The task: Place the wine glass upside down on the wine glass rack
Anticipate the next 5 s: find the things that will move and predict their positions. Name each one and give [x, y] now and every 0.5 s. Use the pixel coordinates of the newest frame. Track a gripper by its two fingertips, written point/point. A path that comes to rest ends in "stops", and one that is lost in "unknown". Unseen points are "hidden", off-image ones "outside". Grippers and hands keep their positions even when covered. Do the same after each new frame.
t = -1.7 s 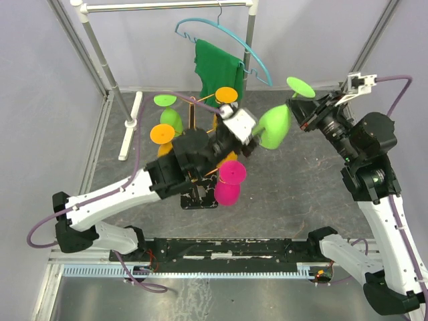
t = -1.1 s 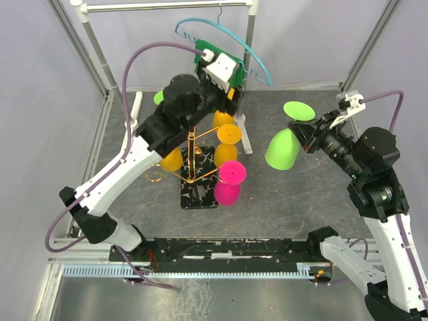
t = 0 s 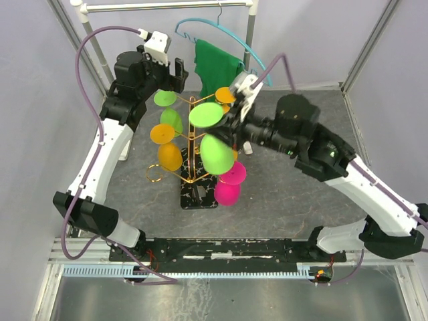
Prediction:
green wine glass: [214, 142] [191, 182] [172, 197] [170, 196] [173, 193] [171, 191] [165, 189] [163, 189] [166, 187] [163, 187] [160, 189]
robot's left gripper: [165, 65]/[188, 73] [160, 74]/[182, 81] [162, 76]/[183, 83] [162, 77]/[183, 84] [162, 77]/[184, 84] [161, 77]/[183, 84] [160, 77]/[182, 84] stops
robot's right gripper: [206, 125]/[206, 124] [181, 179]/[182, 178] [164, 190]/[165, 189] [162, 184]/[163, 184] [171, 178]/[172, 178] [166, 179]/[167, 178] [157, 177]/[158, 177] [156, 178]/[157, 178] [159, 177]/[160, 177] [155, 178]/[156, 177] [154, 180]/[154, 179]

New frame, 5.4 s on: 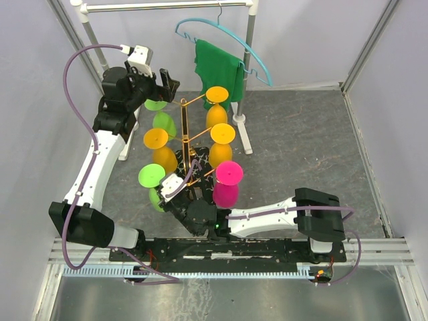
green wine glass: [159, 190] [155, 194] [153, 195] [152, 194] [151, 200] [157, 200] stops
green wine glass: [162, 120] [152, 124] stops
orange wine glass: [160, 152] [155, 156] stops
orange wine glass: [221, 146] [214, 146] stops
orange wine glass: [217, 109] [206, 109] stops
robot's left gripper: [157, 77]/[178, 82] [157, 78]/[179, 83] [156, 78]/[178, 83] [157, 78]/[178, 83] [157, 78]/[178, 83] [157, 78]/[179, 84] [154, 70]/[177, 74] [150, 76]/[173, 77] [151, 78]/[174, 78] [150, 77]/[173, 78] [148, 76]/[171, 77]
robot's right gripper: [151, 181]/[152, 180] [146, 186]/[147, 185] [146, 187]/[147, 186] [143, 187]/[144, 187] [143, 195]/[144, 194] [146, 212]/[162, 193] [169, 233]/[188, 209] [200, 220]/[228, 196] [205, 153]/[235, 134] [225, 89]/[252, 77] [269, 84]/[296, 77]

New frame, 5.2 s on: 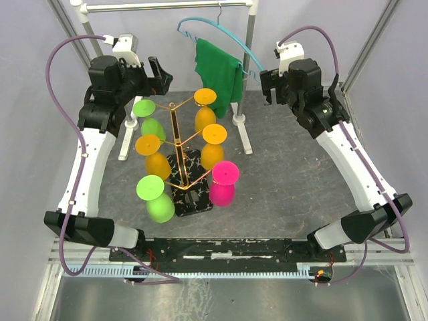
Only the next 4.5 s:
robot's left gripper: [148, 76]/[171, 77] [147, 76]/[171, 77] [147, 76]/[170, 76] [146, 76]/[170, 76] [145, 76]/[169, 76] [144, 77]/[169, 76] [144, 77]/[169, 76] [144, 77]/[168, 76] [139, 77]/[163, 75] [139, 78]/[163, 76]
robot's right gripper: [268, 89]/[295, 82] [269, 88]/[297, 82] [270, 91]/[297, 84] [272, 92]/[299, 85] [272, 93]/[299, 87] stops

